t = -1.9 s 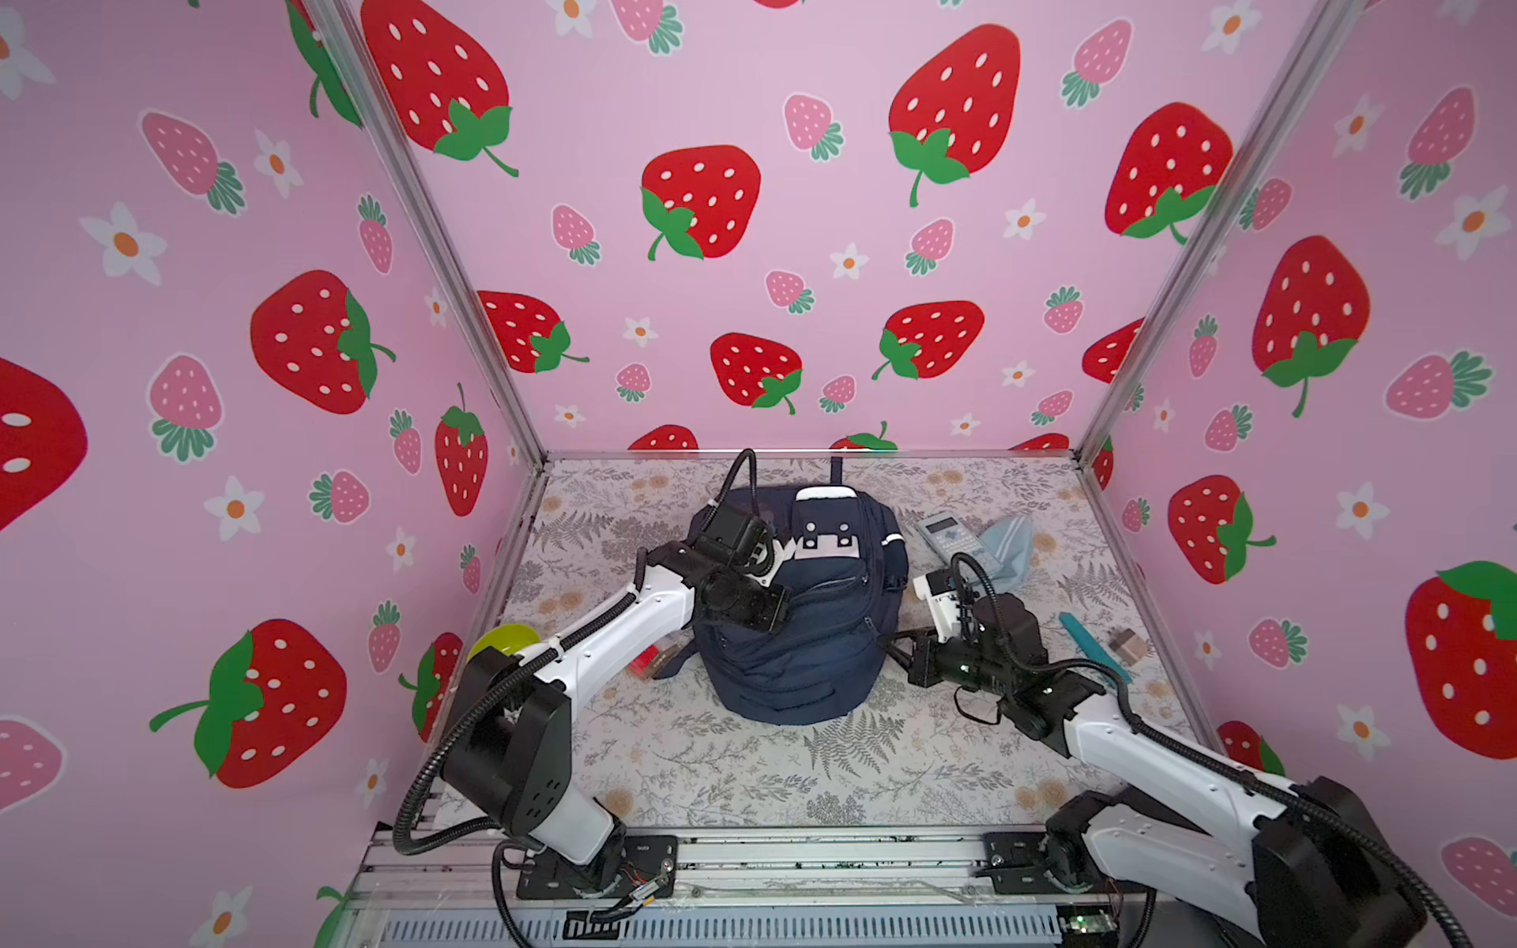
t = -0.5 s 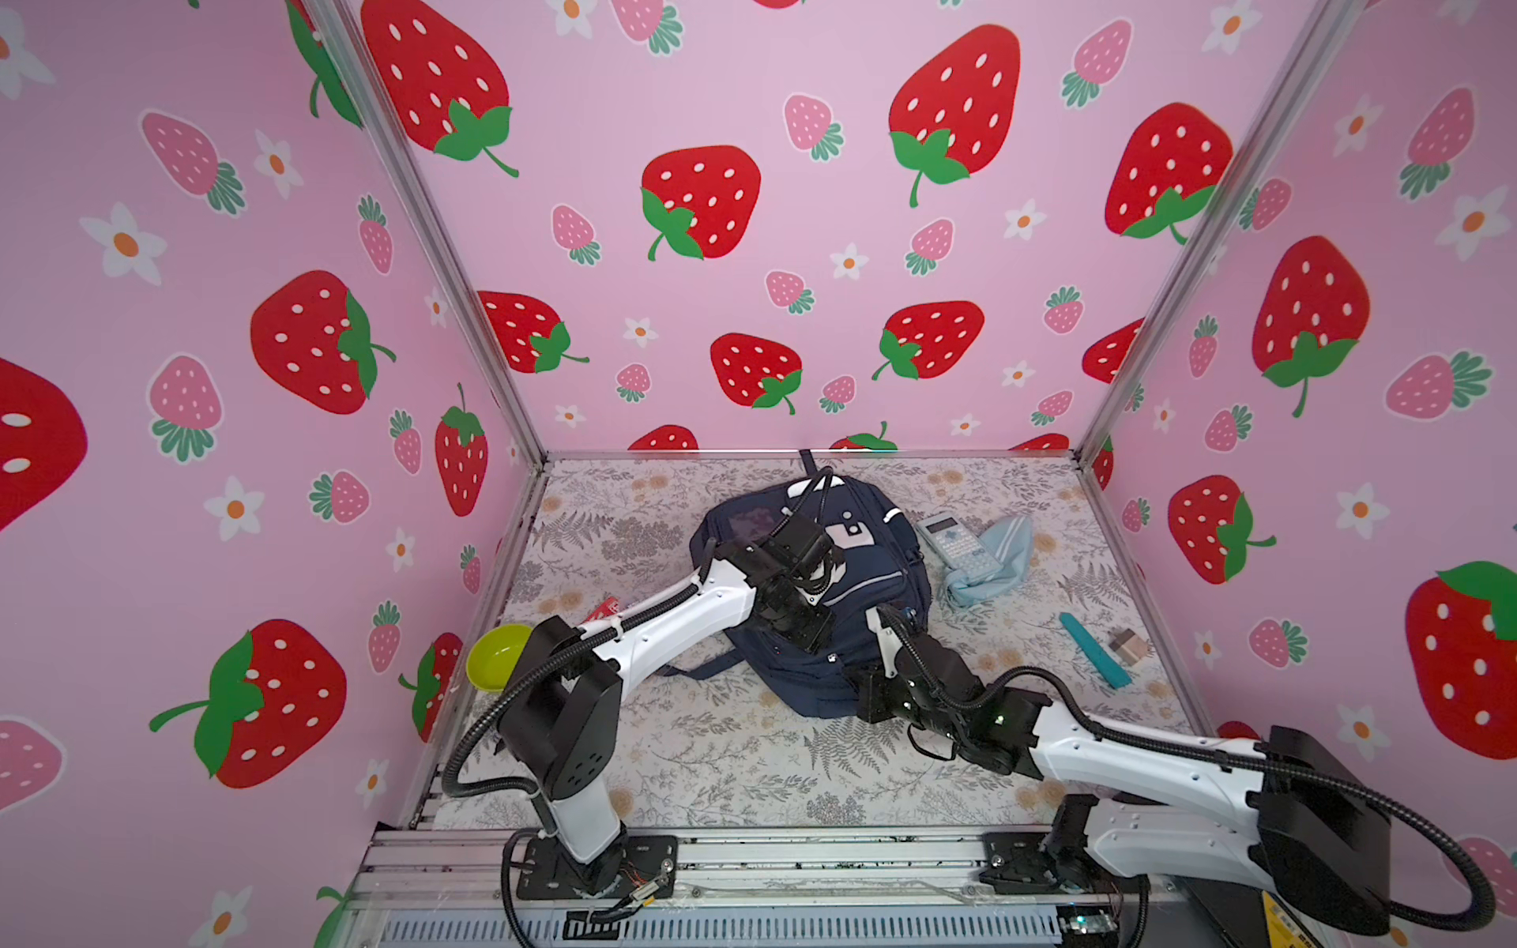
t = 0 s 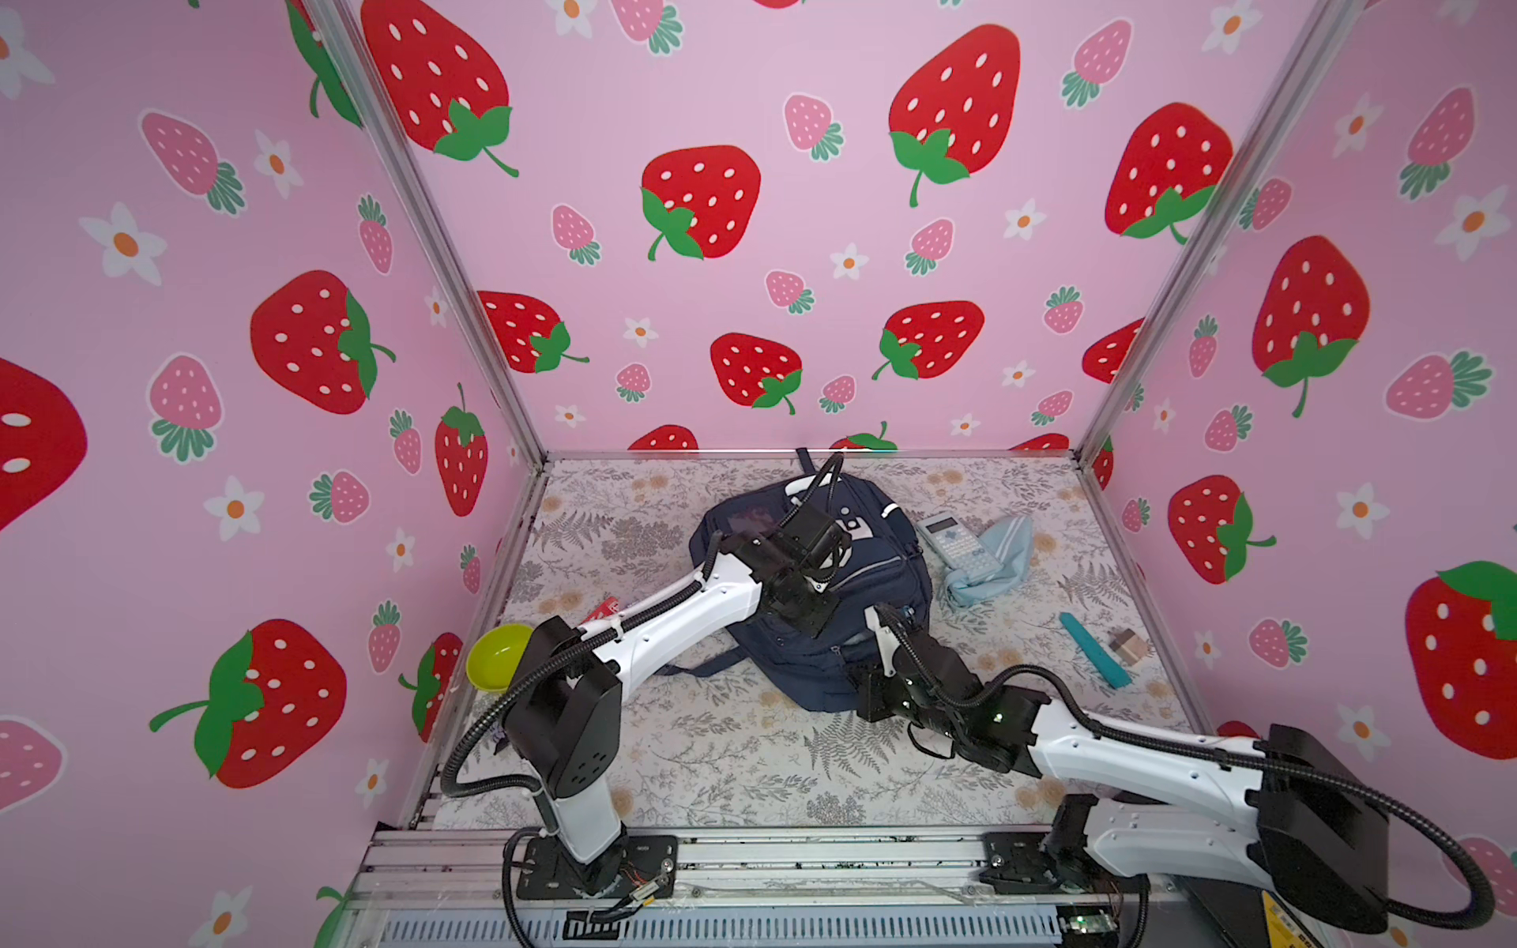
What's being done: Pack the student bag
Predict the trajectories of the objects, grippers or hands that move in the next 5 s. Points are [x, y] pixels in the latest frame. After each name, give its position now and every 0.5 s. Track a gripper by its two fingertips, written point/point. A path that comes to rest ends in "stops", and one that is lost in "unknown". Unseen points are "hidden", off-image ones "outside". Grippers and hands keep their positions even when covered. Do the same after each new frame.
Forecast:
left gripper: [818, 633]/[825, 626] [803, 632]/[810, 625] [789, 631]/[794, 624] [775, 633]/[779, 626] [769, 641]/[775, 634] [782, 651]/[790, 644] [809, 661]/[818, 654] [808, 655]/[817, 648] [795, 640]/[803, 633] [783, 625]/[788, 618] [776, 614]/[780, 607]
right gripper: [856, 680]/[860, 673] [872, 662]/[876, 648] [888, 643]/[891, 622] [912, 618]/[916, 588] [950, 595]/[957, 570] [972, 581]/[979, 562] [968, 573]/[975, 554] [959, 564]/[964, 544] [949, 564]/[952, 543] [940, 564]/[939, 541] [928, 569]/[926, 546]

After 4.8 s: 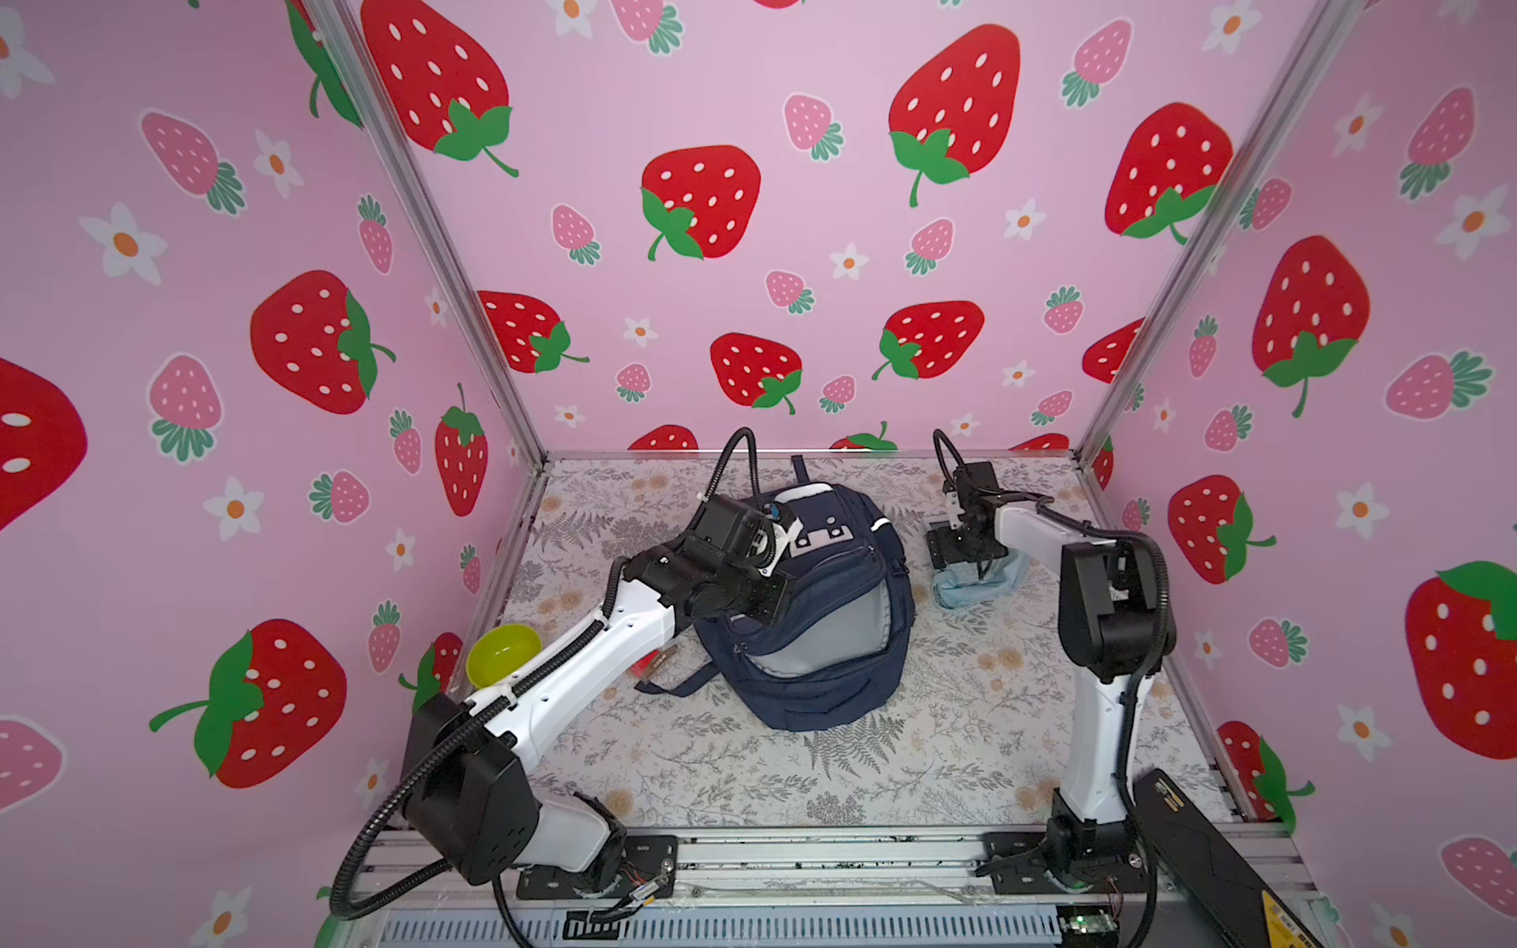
grey calculator: [951, 540] [935, 556] [920, 571] [889, 626] [858, 628] [858, 630] [856, 630] [838, 628] stops
light blue pencil pouch: [986, 571] [987, 569] [988, 566] [988, 566] [988, 566] [988, 566] [988, 566] [986, 568] [976, 575] [961, 584] [903, 604]
right gripper: [934, 564]/[932, 540] [920, 577]/[917, 555] [905, 590]/[903, 569] [863, 627]/[866, 606] [847, 621]/[849, 602] [883, 628]/[883, 609] [868, 628]/[870, 614] [874, 620]/[878, 604] [980, 588]/[988, 569] [981, 592]/[986, 583] [925, 605]/[928, 596]

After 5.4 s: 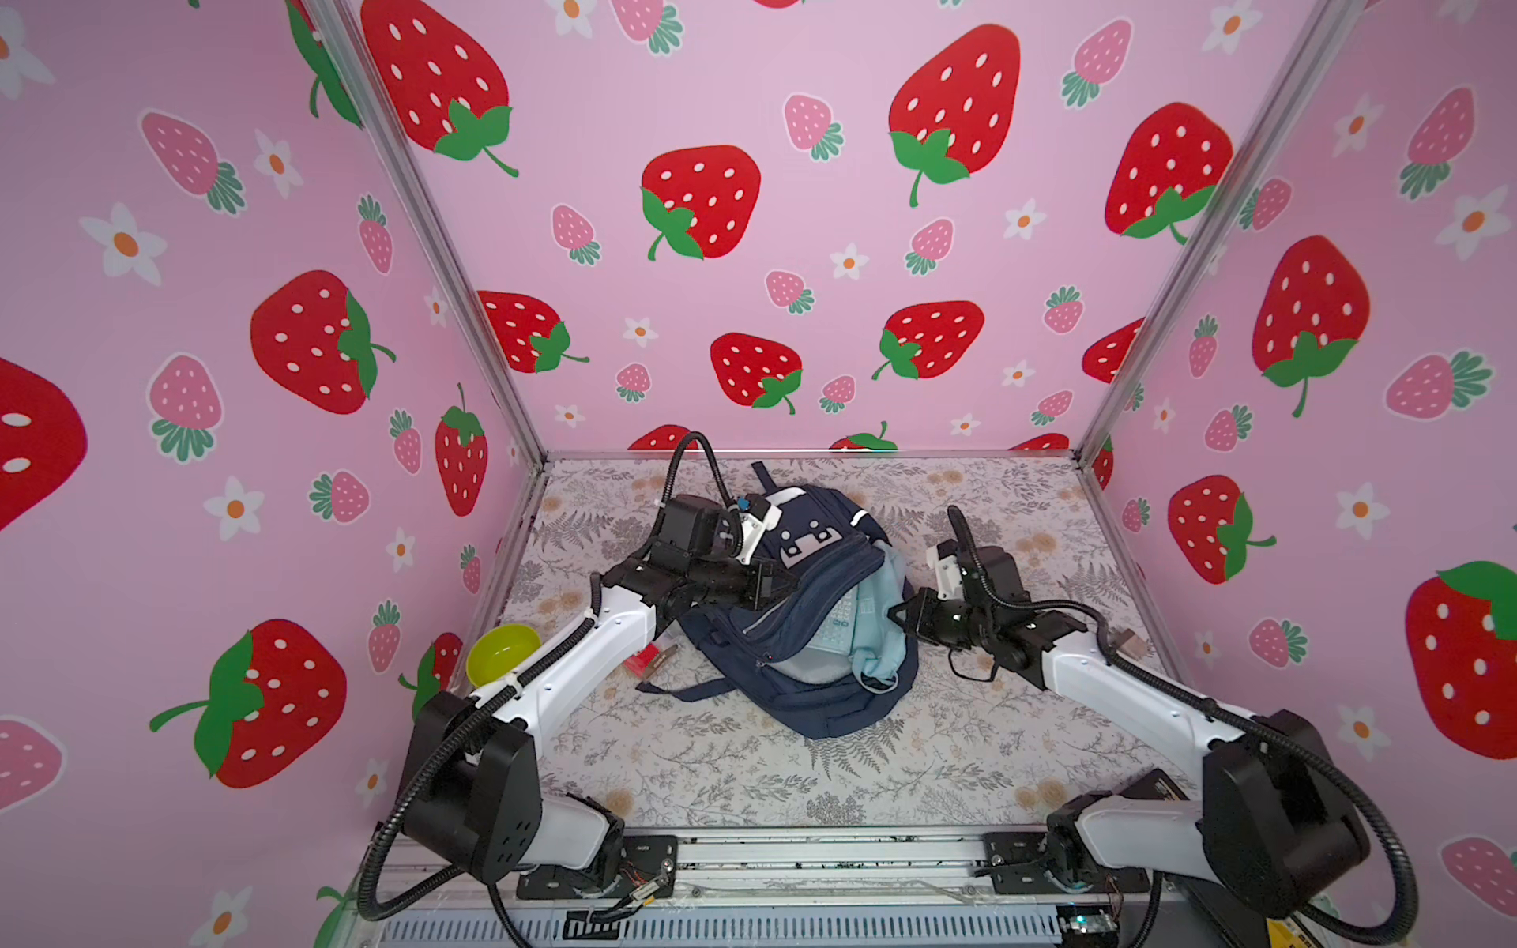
navy blue backpack: [801, 609] [785, 603] [775, 600] stops
light blue pencil pouch: [875, 621] [841, 624] [820, 625] [816, 624] [808, 627] [808, 628] [803, 635] [802, 632] [815, 638] hidden [808, 645]
left gripper: [782, 588]/[785, 581] [779, 588]/[782, 581] [776, 587]/[778, 580] [772, 584]/[774, 577] [772, 583]/[774, 576] [775, 583]/[777, 576] [788, 579]/[790, 572] [788, 582]/[790, 572] [770, 611]/[769, 590] [746, 647]/[747, 626] [737, 655]/[737, 643]
right gripper: [891, 619]/[894, 609] [850, 616]/[854, 606] [835, 611]/[839, 602] [839, 609]/[841, 599] [813, 614]/[815, 605] [826, 612]/[829, 603] [811, 631]/[814, 622] [813, 633]/[815, 622] [859, 660]/[861, 642] [836, 668]/[840, 649] [815, 638]/[820, 621]

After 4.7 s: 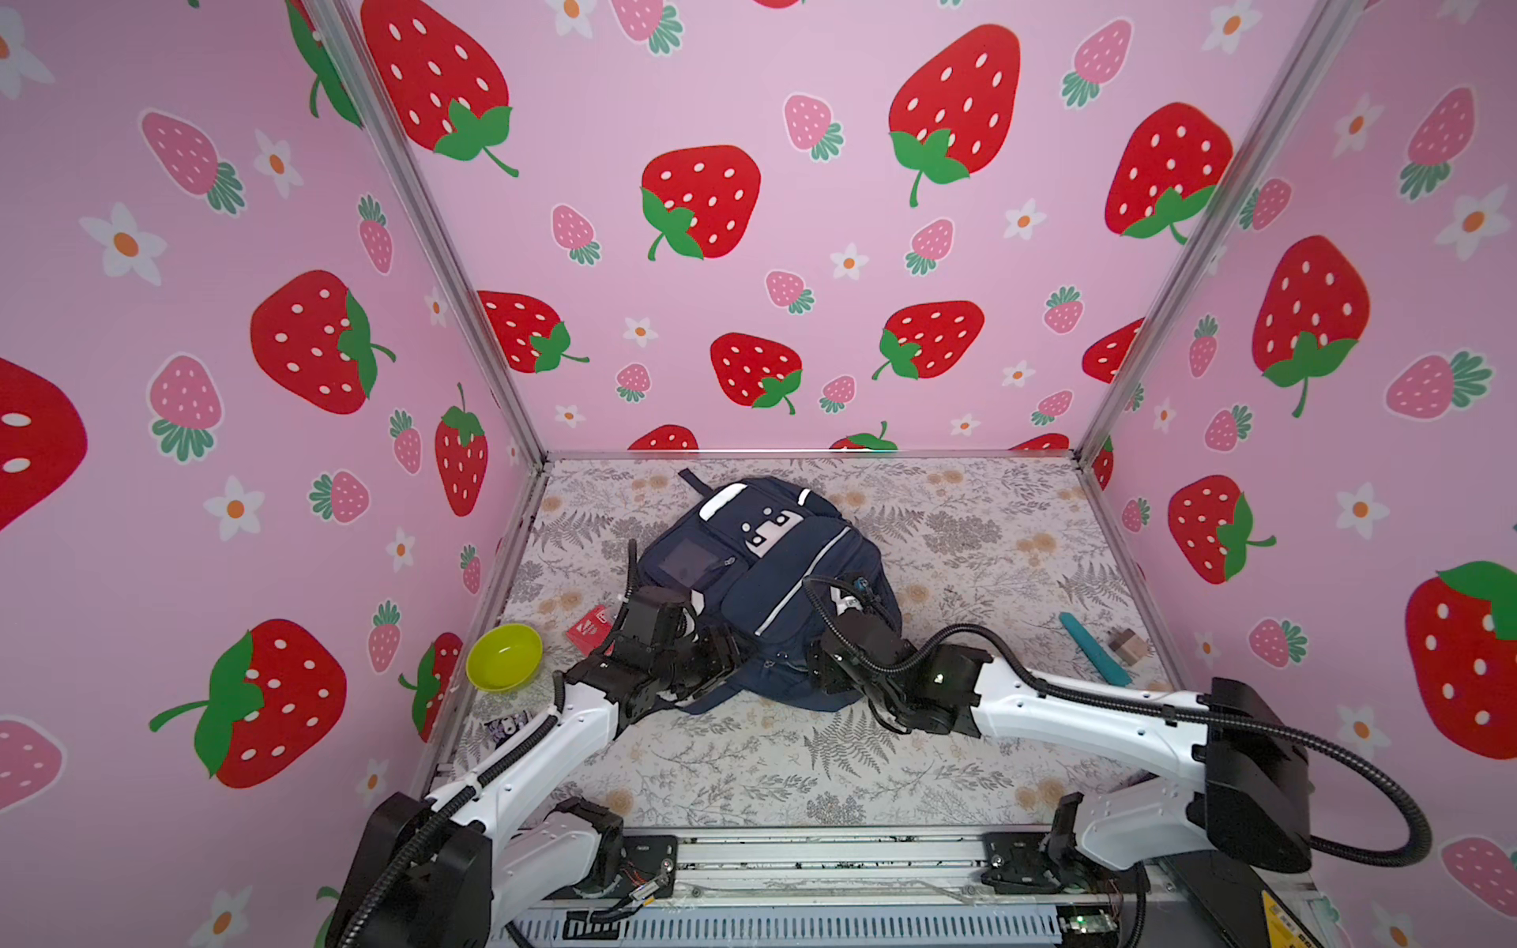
left gripper: [735, 664]/[737, 645] [737, 652]/[737, 642] [734, 652]/[734, 643] [729, 653]/[729, 644] [723, 648]/[723, 638] [723, 642]/[723, 633] [724, 642]/[724, 633] [730, 644]/[730, 634] [734, 646]/[734, 636] [726, 638]/[728, 628] [723, 630]/[725, 616]
right gripper: [808, 666]/[813, 649] [819, 628]/[824, 611] [818, 640]/[823, 627] [783, 696]/[790, 684] [754, 678]/[761, 668] [742, 657]/[749, 648] [734, 652]/[741, 642] [738, 652]/[745, 642] [785, 659]/[792, 649] [839, 666]/[845, 656] [844, 669]/[849, 659]

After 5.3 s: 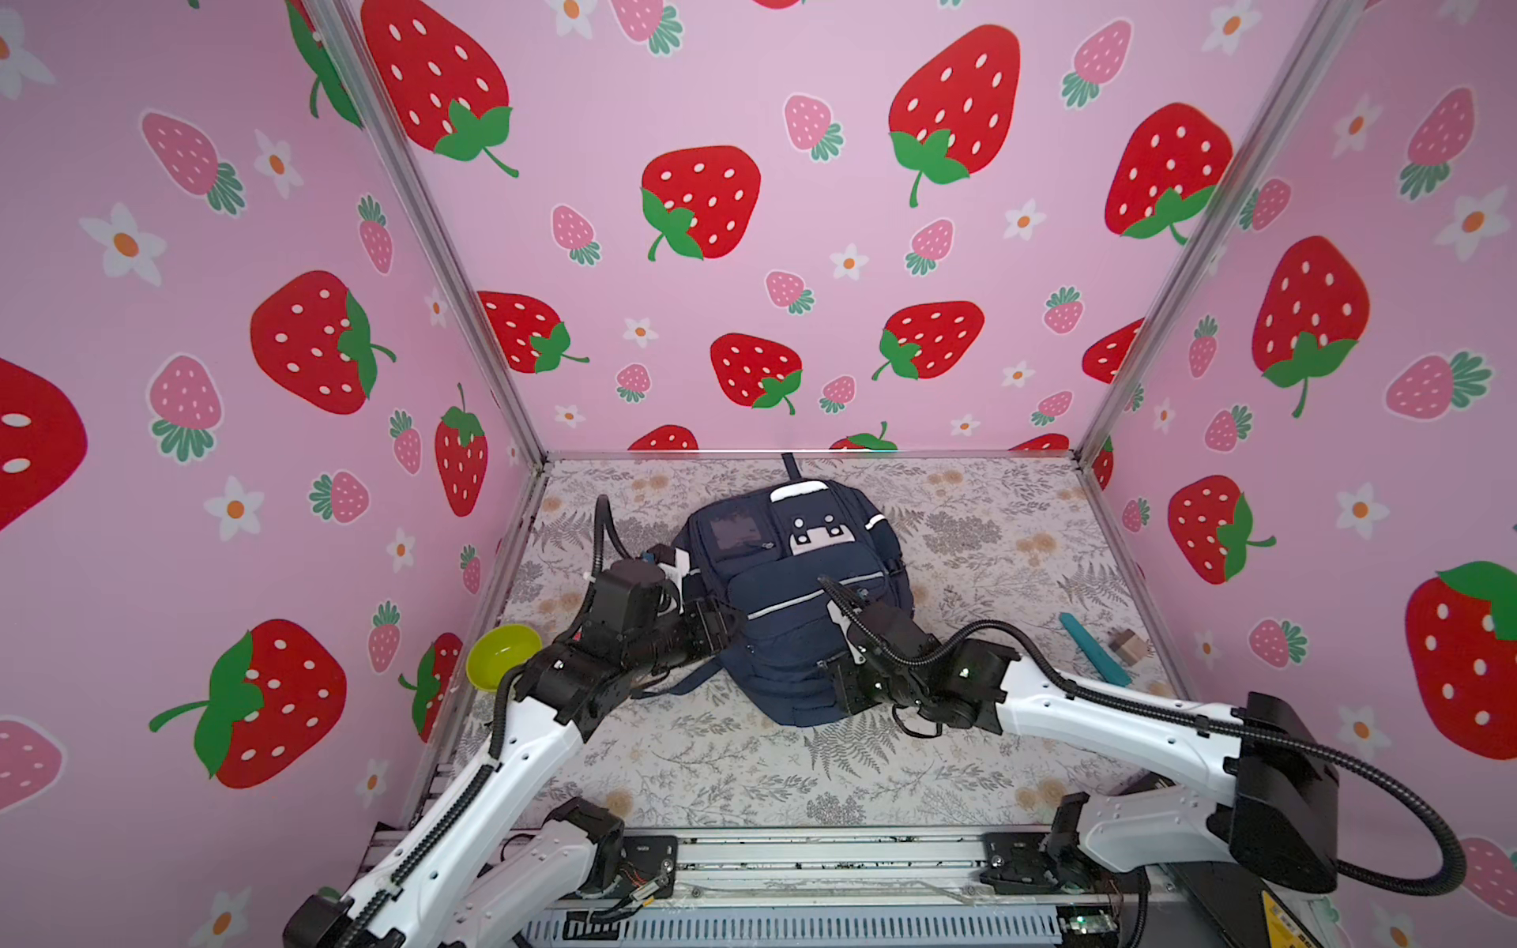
left gripper: [737, 640]/[735, 619] [763, 671]/[762, 652] [772, 670]/[770, 657] [744, 668]/[742, 655] [743, 659]/[741, 641] [763, 672]/[761, 650] [777, 679]/[775, 656] [787, 674]/[783, 656] [785, 668]/[781, 656] [776, 665]/[773, 655] [770, 664]/[768, 655]
right gripper: [827, 673]/[832, 664] [829, 679]/[834, 670] [830, 682]/[834, 673] [907, 654]/[912, 633] [872, 681]/[876, 661] [855, 704]/[861, 688] [849, 704]/[856, 691] [843, 688]/[849, 677] [839, 686]/[843, 676] [860, 672]/[865, 663] [894, 641]/[899, 631]

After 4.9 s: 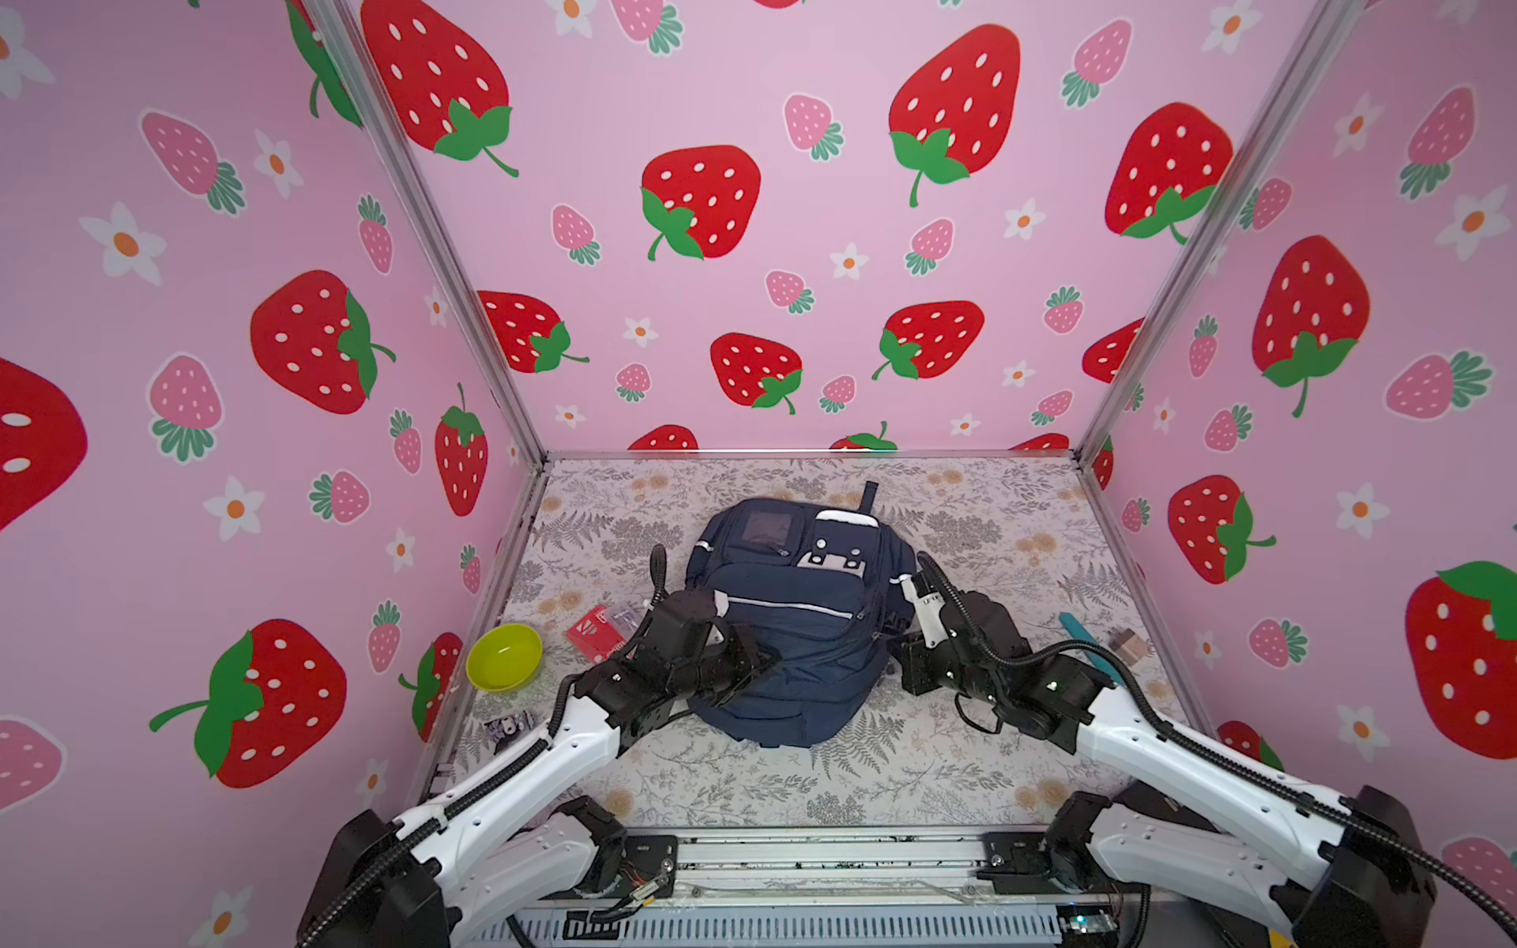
left gripper: [770, 664]/[768, 654] [766, 674]/[764, 664] [786, 686]/[784, 672] [804, 678]/[801, 646] [768, 658]/[767, 626] [785, 662]/[790, 636] [786, 681]/[800, 656] [785, 686]/[801, 666] [779, 672]/[790, 661] stops
right gripper: [891, 649]/[896, 640] [902, 622]/[907, 612] [897, 623]/[902, 611] [918, 648]/[917, 617] [931, 662]/[927, 623] [925, 637]/[919, 604] [904, 622]/[906, 603] [889, 619]/[895, 608] [882, 630]/[887, 621] [874, 642]/[879, 635] [874, 651]/[879, 642]

